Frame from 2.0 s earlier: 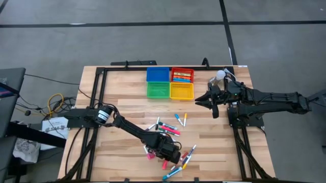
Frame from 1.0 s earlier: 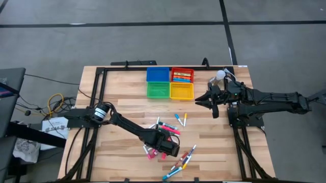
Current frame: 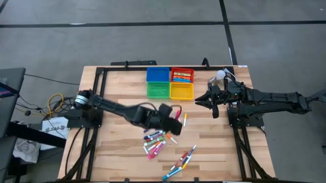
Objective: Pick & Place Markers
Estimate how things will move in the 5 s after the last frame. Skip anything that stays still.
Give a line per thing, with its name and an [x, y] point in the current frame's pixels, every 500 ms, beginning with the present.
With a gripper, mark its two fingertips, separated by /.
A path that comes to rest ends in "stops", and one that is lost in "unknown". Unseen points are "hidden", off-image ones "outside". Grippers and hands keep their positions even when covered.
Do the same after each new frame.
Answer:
pink highlighter: [175, 121] [179, 106] [184, 94] [188, 89] [191, 90] [191, 90] [191, 90] [191, 90] [191, 90] [191, 89] [192, 83]
robot's left gripper: [176, 119]/[178, 120] [180, 103]/[182, 104] [184, 90]/[186, 91] [189, 87]/[190, 88] [191, 87]/[192, 89] [191, 89]/[193, 90] [191, 89]/[193, 91] [191, 89]/[193, 91] [190, 89]/[194, 95] [168, 88]/[172, 95] [155, 94]/[158, 101]
robot's right gripper: [195, 103]/[195, 100] [195, 102]/[195, 100] [195, 98]/[195, 96] [195, 97]/[195, 95] [193, 100]/[193, 93] [186, 100]/[186, 92] [186, 96]/[187, 91] [186, 94]/[186, 93] [186, 93]/[186, 92] [187, 93]/[187, 92] [188, 86]/[188, 86]

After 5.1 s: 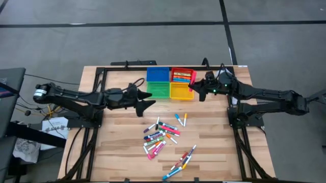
pink highlighter: [193, 81] [189, 74] [183, 72] [182, 76] stops
robot's left gripper: [153, 94]/[155, 101] [149, 92]/[150, 98] [143, 95]/[144, 102] [141, 97]/[141, 104] [141, 95]/[141, 102] [141, 95]/[141, 102] [141, 95]/[141, 102] [141, 96]/[141, 103] [142, 99]/[141, 107] [141, 108]/[137, 116] [139, 110]/[135, 119]
robot's right gripper: [189, 85]/[189, 84] [185, 78]/[186, 77] [183, 76]/[184, 74] [184, 79]/[184, 77] [185, 79]/[186, 77] [186, 80]/[186, 75] [185, 78]/[187, 73] [182, 94]/[183, 89] [182, 122]/[182, 116] [176, 133]/[175, 127] [171, 135]/[170, 130]

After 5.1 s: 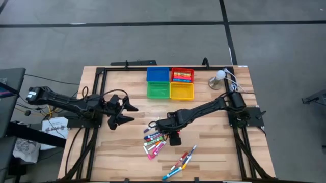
pink highlighter: [171, 130] [171, 130] [171, 130] [174, 127] [176, 123] [177, 120] [177, 120] [178, 120] [179, 120] [173, 123] [174, 125]
robot's left gripper: [139, 111]/[134, 119] [134, 114]/[129, 123] stops
robot's right gripper: [171, 135]/[170, 130] [169, 134]/[169, 128] [168, 134]/[167, 128] [168, 134]/[167, 130] [170, 131]/[169, 127] [174, 124]/[173, 120] [172, 120]/[172, 116] [175, 121]/[175, 118] [175, 121]/[175, 119] [168, 123]/[168, 121] [171, 129]/[169, 128]

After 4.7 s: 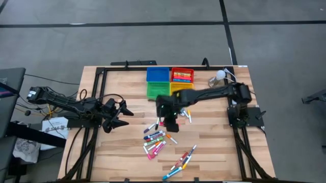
pink highlighter: [170, 125] [176, 126] [174, 117] hidden [181, 76] [181, 73] [182, 75] stops
robot's right gripper: [165, 125]/[165, 124] [174, 128]/[172, 127] [170, 118]/[169, 116] [174, 85]/[174, 83] [175, 70]/[176, 69] [176, 71]/[176, 69] [177, 77]/[178, 75] [178, 77]/[178, 75] [177, 77]/[178, 73] [175, 76]/[176, 71] [177, 83]/[177, 78]

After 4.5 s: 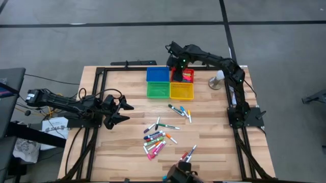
robot's left gripper: [134, 109]/[130, 118] [134, 113]/[128, 122] [133, 115]/[127, 124] [133, 115]/[127, 124] [132, 118]/[124, 126] [146, 129]/[139, 137] [158, 150]/[156, 155] [162, 145]/[162, 149] [162, 143]/[165, 148] [152, 129]/[158, 134] [155, 137]/[160, 143]
robot's right gripper: [175, 76]/[176, 71] [177, 83]/[177, 78] [187, 95]/[188, 90] [198, 102]/[200, 98] [204, 102]/[205, 98] [206, 101]/[207, 97] stops

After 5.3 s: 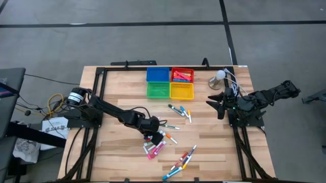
robot's left gripper: [154, 134]/[160, 140] [153, 133]/[158, 139] [154, 129]/[159, 136] [151, 129]/[156, 135] [151, 128]/[156, 134] [149, 128]/[154, 135] [146, 127]/[151, 133] [148, 127]/[153, 133] stops

